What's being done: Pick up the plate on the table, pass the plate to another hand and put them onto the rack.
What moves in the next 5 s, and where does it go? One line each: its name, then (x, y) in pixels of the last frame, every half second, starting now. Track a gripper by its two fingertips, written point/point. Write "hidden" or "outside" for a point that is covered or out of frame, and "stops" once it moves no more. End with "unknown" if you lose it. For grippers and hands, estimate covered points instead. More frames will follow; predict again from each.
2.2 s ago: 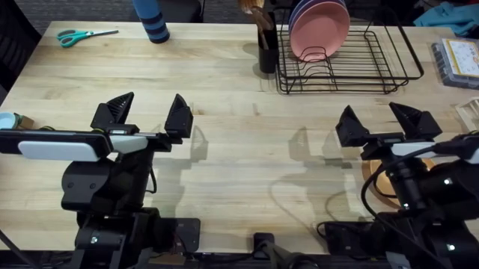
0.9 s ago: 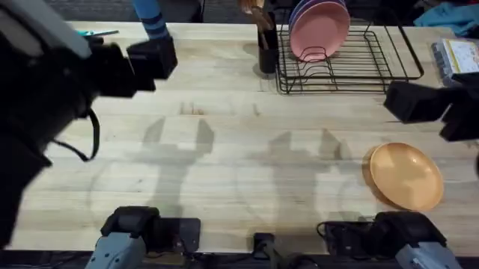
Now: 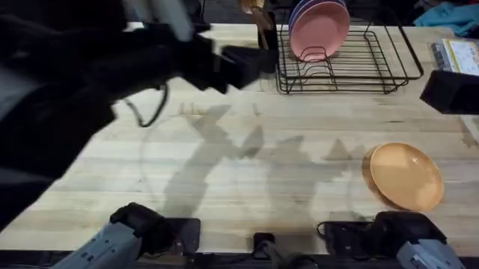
left gripper: (215, 54)/(274, 54) (292, 102)/(337, 99) (312, 119)/(353, 120) (333, 136)/(369, 140) (358, 144)/(392, 150) (375, 145)/(408, 150) (379, 144)/(411, 148) (378, 149)/(409, 153) (378, 161)/(408, 166) (378, 169)/(407, 176) (375, 172)/(397, 179)
right gripper: (424, 86)/(478, 76) (438, 99)/(478, 90) (438, 99)/(478, 90) (438, 99)/(478, 90) (440, 97)/(478, 88) (441, 99)/(478, 89) outside outside outside outside outside

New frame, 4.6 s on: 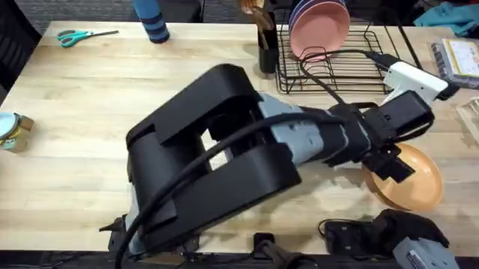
orange plate: (406, 177) (404, 179) (402, 182) (396, 181) (378, 167) (359, 152) (341, 130) (323, 106) (301, 87) (269, 78) (251, 71)
left gripper: (377, 170)/(406, 178) (375, 173)/(395, 179) (372, 176)/(384, 181) (368, 174)/(374, 178) (360, 154)/(366, 158) (353, 135)/(359, 139) (334, 108)/(341, 113) (312, 80)/(319, 85) (287, 59)/(294, 63) (250, 48)/(257, 51) (226, 43)/(232, 44)
right gripper: outside outside outside outside outside outside outside outside outside (461, 88)/(478, 97) (425, 69)/(457, 80)

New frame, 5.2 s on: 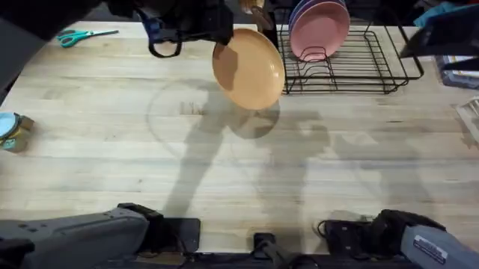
orange plate: (249, 69) (249, 62) (249, 60) (249, 60) (249, 60) (249, 60) (248, 60) (245, 60) (257, 64) (298, 54) (339, 45)
left gripper: (221, 42)/(227, 43) (218, 38)/(224, 37) (217, 35)/(222, 34) (217, 35)/(222, 34) (217, 35)/(222, 34) (217, 35)/(222, 34) (217, 35)/(222, 34) (212, 36)/(224, 32) (200, 39)/(240, 24) stops
right gripper: (400, 56)/(442, 68) (339, 60)/(377, 61) (313, 59)/(348, 59) (302, 50)/(336, 63) (285, 51)/(320, 71) (270, 62)/(305, 81) (265, 72)/(290, 85) (276, 76)/(281, 78) (287, 74)/(291, 75) (331, 57)/(335, 59) (376, 40)/(380, 44)

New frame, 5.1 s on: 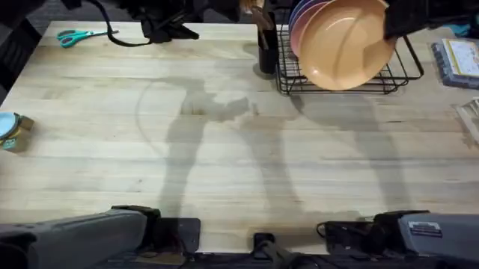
orange plate: (347, 43) (380, 7) (372, 4) (354, 8) (338, 13) (331, 15) (326, 21) (324, 30) (322, 36) stops
right gripper: (385, 37)/(388, 40) outside outside outside outside outside outside (333, 33)/(338, 36) (332, 39)/(338, 41) (334, 46)/(342, 48) (342, 51)/(361, 46)

